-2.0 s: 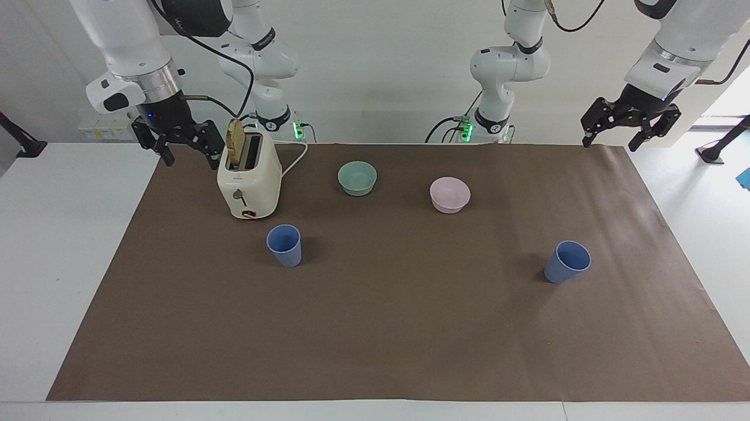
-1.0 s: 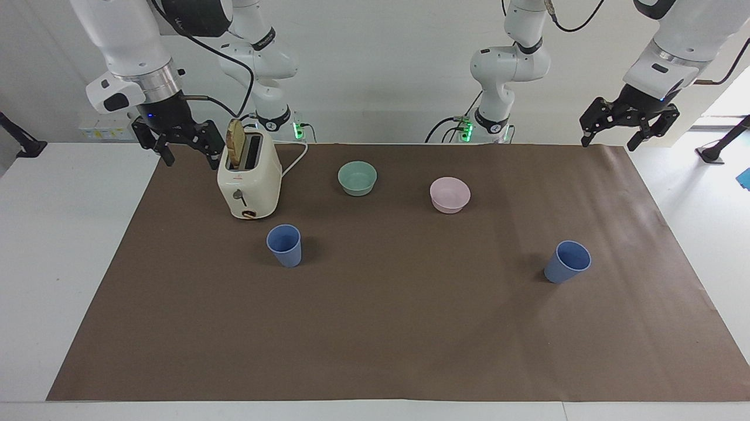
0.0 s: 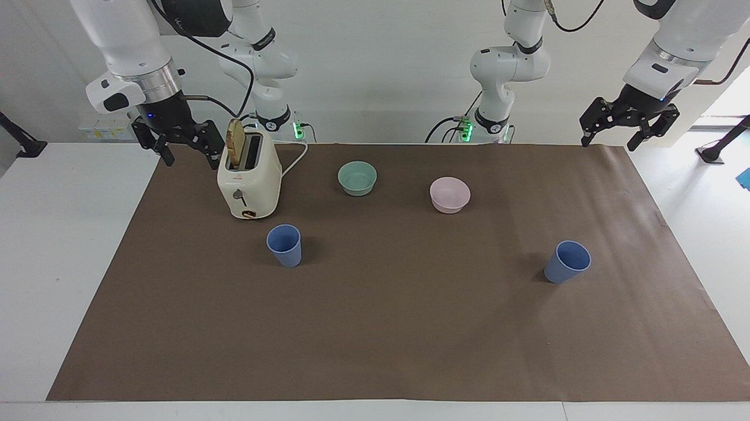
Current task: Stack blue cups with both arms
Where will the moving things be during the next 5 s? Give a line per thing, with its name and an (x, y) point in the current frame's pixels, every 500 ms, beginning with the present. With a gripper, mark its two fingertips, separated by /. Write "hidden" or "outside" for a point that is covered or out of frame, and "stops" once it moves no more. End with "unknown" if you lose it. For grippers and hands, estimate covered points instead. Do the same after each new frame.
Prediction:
blue cup: (567, 262) (567, 262) (567, 262) (567, 262) (567, 262) (567, 262) (567, 262) (567, 262) (567, 262) (564, 261) (533, 253)
robot's left gripper: (587, 144)/(630, 147) (591, 147)/(635, 150) (595, 149)/(639, 151) (600, 158)/(644, 161) (599, 185)/(641, 187) (588, 214)/(626, 217) (580, 236)/(616, 240) (572, 254)/(606, 257) (573, 260)/(597, 262) (581, 262)/(583, 262) (553, 252)/(554, 252)

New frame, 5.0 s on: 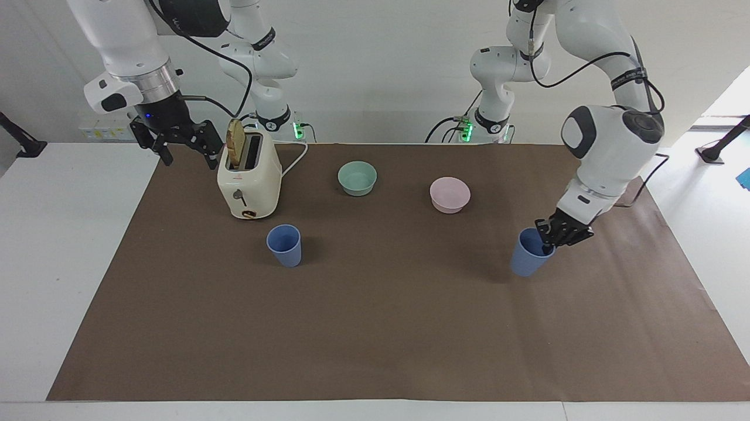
blue cup: (531, 253) (461, 250) (423, 241) (411, 237) stops
blue cup: (285, 244) (285, 244) (285, 244) (285, 244) (285, 244) (285, 244) (285, 244) (285, 244) (285, 245) (289, 237) (321, 224)
robot's left gripper: (547, 252)/(548, 252) (474, 249)/(475, 249) (427, 239)/(428, 239) (418, 238)/(432, 238) (445, 227)/(479, 228) (532, 198)/(573, 202) (574, 161)/(617, 164) (581, 158)/(624, 162) (582, 154)/(626, 158) stops
robot's right gripper: (171, 163)/(212, 167) (171, 163)/(212, 167) (168, 163)/(209, 167) (169, 163)/(210, 167) (171, 164)/(211, 168) (195, 200)/(233, 202) (234, 235)/(270, 235) (246, 244)/(279, 244) (268, 248)/(282, 247) (271, 237)/(273, 236) (307, 223)/(309, 223)

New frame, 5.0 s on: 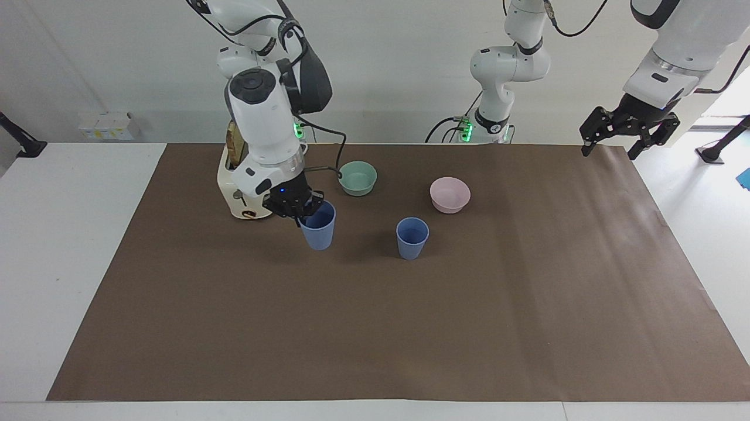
blue cup: (318, 225) (366, 220) (405, 215) (415, 218) (414, 223) (412, 235) stops
robot's right gripper: (303, 224)/(304, 224) (350, 219)/(351, 219) (391, 213)/(393, 213) (399, 215)/(401, 215) (398, 220)/(400, 220) (395, 227)/(404, 226) (377, 226)/(411, 224) (309, 193)/(349, 197) (219, 160)/(261, 166) (178, 161)/(220, 169) (180, 165)/(223, 168)

